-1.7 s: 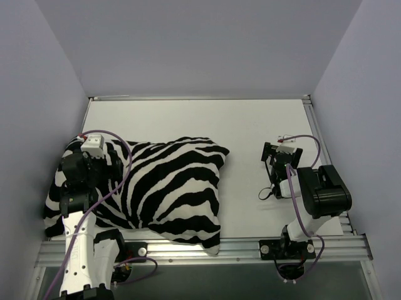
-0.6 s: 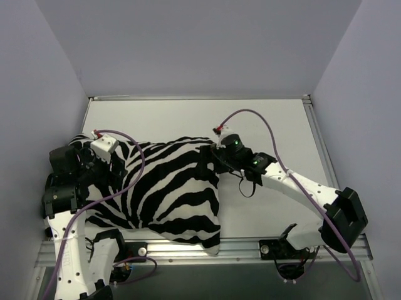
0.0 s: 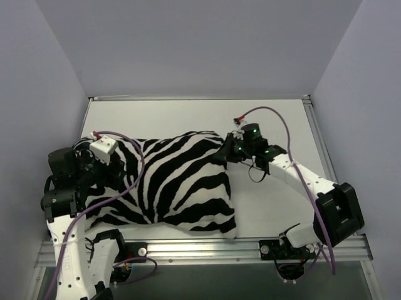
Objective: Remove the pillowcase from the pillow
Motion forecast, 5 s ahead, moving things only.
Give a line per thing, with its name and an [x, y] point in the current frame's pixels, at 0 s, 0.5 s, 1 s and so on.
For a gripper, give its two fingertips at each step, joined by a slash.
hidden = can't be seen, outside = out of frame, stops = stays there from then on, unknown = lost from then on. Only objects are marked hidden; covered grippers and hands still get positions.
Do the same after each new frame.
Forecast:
zebra and gray pillowcase: [157, 182] [234, 133] [256, 120] [221, 152] [216, 161] [214, 158] [157, 154] [140, 153] [141, 153] [146, 154] [167, 147]
white pillow: hidden hidden hidden [214, 161] [214, 161] [213, 157] hidden hidden hidden hidden [179, 139]
robot's left gripper: [104, 161]/[126, 172] [103, 159]/[125, 170] [102, 154]/[124, 161] [83, 150]/[109, 151] [101, 150]/[123, 155] [107, 152]/[128, 158] [114, 155]/[134, 164] [105, 145]/[122, 162] [101, 152]/[119, 168] [102, 154]/[120, 170] [141, 151]/[154, 170]
robot's right gripper: [215, 156]/[215, 156] [306, 76]/[307, 77] [180, 112]/[180, 111] [142, 205]/[154, 185] [232, 122]/[256, 124] [253, 144]/[259, 145] [161, 116]/[174, 108] [190, 110]/[210, 106] [148, 210]/[165, 199] [166, 193]/[167, 193] [234, 128]/[234, 128]

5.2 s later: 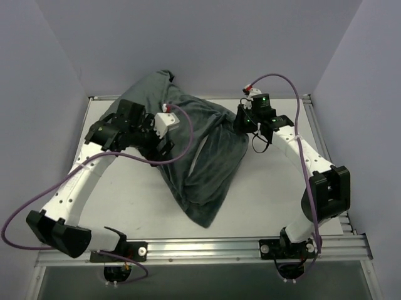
zebra and gray pillowcase: [179, 141] [179, 141] [179, 141] [177, 141] [175, 140] [174, 140] [171, 141] [170, 141] [167, 137] [159, 135] [153, 135]
white pillow: [179, 139] [179, 139] [179, 139] [179, 139] [179, 139] [179, 139] [173, 139] [172, 139] [171, 132] [169, 128] [165, 124]
robot's left gripper: [155, 143]/[167, 161] [186, 142]/[197, 159] [192, 146]/[193, 147] [188, 141]/[188, 141] [167, 132]/[167, 132] [149, 128]/[159, 135] [202, 137]/[209, 160] [203, 149]/[208, 167] [193, 151]/[193, 151] [172, 131]/[172, 131] [170, 122]/[170, 122]
robot's right gripper: [232, 128]/[232, 128] [234, 128]/[249, 130] [228, 127]/[244, 131] [202, 147]/[216, 150] [232, 157]/[232, 157] [234, 170]/[235, 170] [217, 169]/[217, 170] [220, 167]/[220, 167] [246, 149]/[247, 150] [224, 157]/[224, 157] [216, 136]/[233, 138]

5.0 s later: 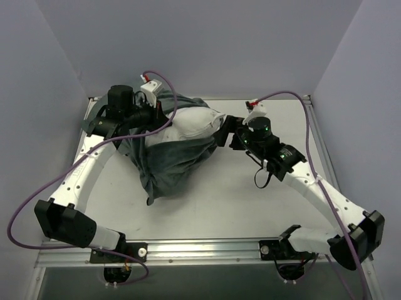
zebra and gray pillowcase: [152, 135] [151, 135] [149, 133] [155, 136] [151, 140] [148, 142] [144, 141] [140, 139] [134, 137] stops
white pillow: [164, 124] [164, 125] [165, 125] [164, 119] [162, 128] [161, 133] [156, 136] [152, 138] [147, 139] stops
robot's left gripper: [171, 122]/[171, 122] [174, 123]/[174, 123] [172, 126]/[172, 126] [156, 93]/[156, 94] [156, 104]/[156, 104] [178, 117]/[178, 117] [181, 123]/[181, 123] [186, 131]/[186, 131] [186, 137]/[186, 137] [180, 133]/[190, 145] [148, 130]/[164, 142]
robot's right gripper: [214, 135]/[231, 136] [163, 152]/[183, 146] [182, 160]/[182, 160] [190, 180]/[190, 180] [196, 153]/[214, 153] [186, 132]/[204, 137] [194, 124]/[205, 138] [187, 122]/[197, 137] [181, 130]/[188, 143] [185, 146]/[185, 146] [188, 142]/[188, 142]

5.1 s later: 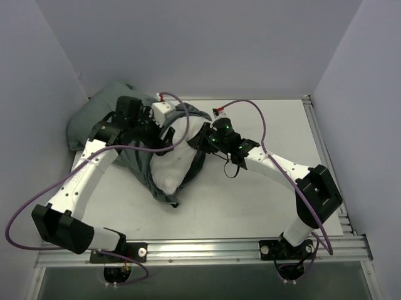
zebra and gray pillowcase: [133, 140] [133, 140] [130, 138] [128, 137] [125, 136] [123, 135] [122, 135] [130, 138] [164, 141] [166, 139] [157, 126]
white pillow: [147, 142] [147, 142] [146, 141] [145, 141] [141, 141] [136, 140] [135, 140] [143, 140] [174, 141] [175, 135] [158, 104]
robot's left gripper: [157, 133]/[172, 147] [148, 130]/[161, 139] [146, 132]/[146, 132] [136, 127]/[136, 127] [148, 125]/[148, 125] [151, 130]/[151, 130] [150, 129]/[150, 129] [143, 119]/[143, 119] [153, 119]/[153, 119] [151, 116]/[163, 122] [100, 92]/[117, 102]
robot's right gripper: [187, 144]/[188, 144] [186, 147]/[186, 148] [192, 139]/[193, 139] [248, 119]/[254, 122] [187, 135]/[203, 143] [158, 138]/[170, 148] [155, 138]/[156, 138] [160, 133]/[161, 134] [194, 130]/[195, 130] [191, 121]/[193, 122] [170, 71]/[172, 72]

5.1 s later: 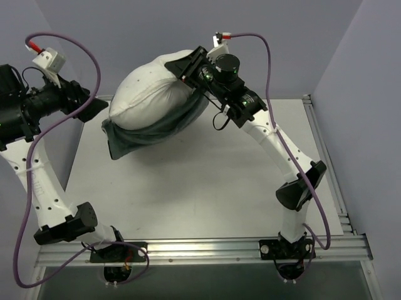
zebra and gray pillowcase: [155, 123] [150, 115] [151, 114] [156, 117] [163, 125] [169, 133] [168, 130] [165, 127] [164, 127] [165, 124] [168, 118]
white pillow: [154, 97] [149, 86] [148, 84] [150, 86] [158, 94] [164, 103] [159, 107] [154, 109] [156, 108] [157, 107] [158, 105]
robot's left gripper: [91, 92]/[108, 103] [76, 112]/[99, 124] [97, 111]/[114, 119] [119, 122]/[119, 122] [128, 140]/[129, 140] [98, 111]/[116, 126] [106, 81]/[126, 104] [131, 103]/[146, 127] [137, 99]/[152, 122] [145, 108]/[145, 109] [137, 108]/[137, 108]
robot's right gripper: [167, 63]/[169, 64] [163, 49]/[165, 51] [164, 47]/[166, 49] [165, 47]/[167, 49] [166, 57]/[168, 58] [180, 73]/[182, 74] [157, 85]/[159, 86] [150, 90]/[152, 91] [150, 90]/[151, 91] [159, 90]/[179, 95] [214, 110]/[234, 98]

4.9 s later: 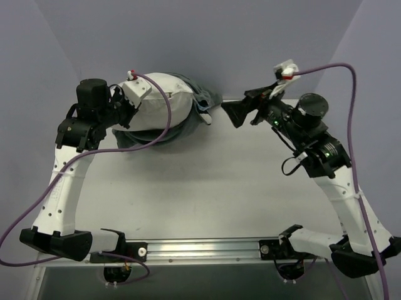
zebra and gray pillowcase: [168, 118] [166, 118] [162, 129] [172, 172] [175, 175] [173, 176] [172, 176] [177, 162] [186, 139] [183, 141] [182, 141]
white pillow: [158, 105] [157, 104] [153, 104] [147, 115] [153, 118] [155, 120] [159, 120] [185, 108] [229, 99] [231, 122] [232, 133]
robot's left gripper: [137, 108]/[137, 109] [137, 108]/[137, 109] [130, 92]/[131, 92] [112, 83]/[113, 83] [128, 77]/[128, 77] [144, 83]/[144, 83] [152, 87]/[152, 88] [127, 67]/[149, 88] [155, 139]/[168, 154] [150, 143]/[162, 156] [140, 177]/[148, 194]
robot's right gripper: [222, 102]/[244, 92] [193, 124]/[208, 112] [206, 111]/[206, 111] [215, 135]/[215, 135] [220, 90]/[243, 86] [157, 99]/[177, 81] [155, 97]/[156, 96] [198, 71]/[199, 71] [263, 107]/[264, 108] [260, 130]/[260, 131] [258, 129]/[259, 130]

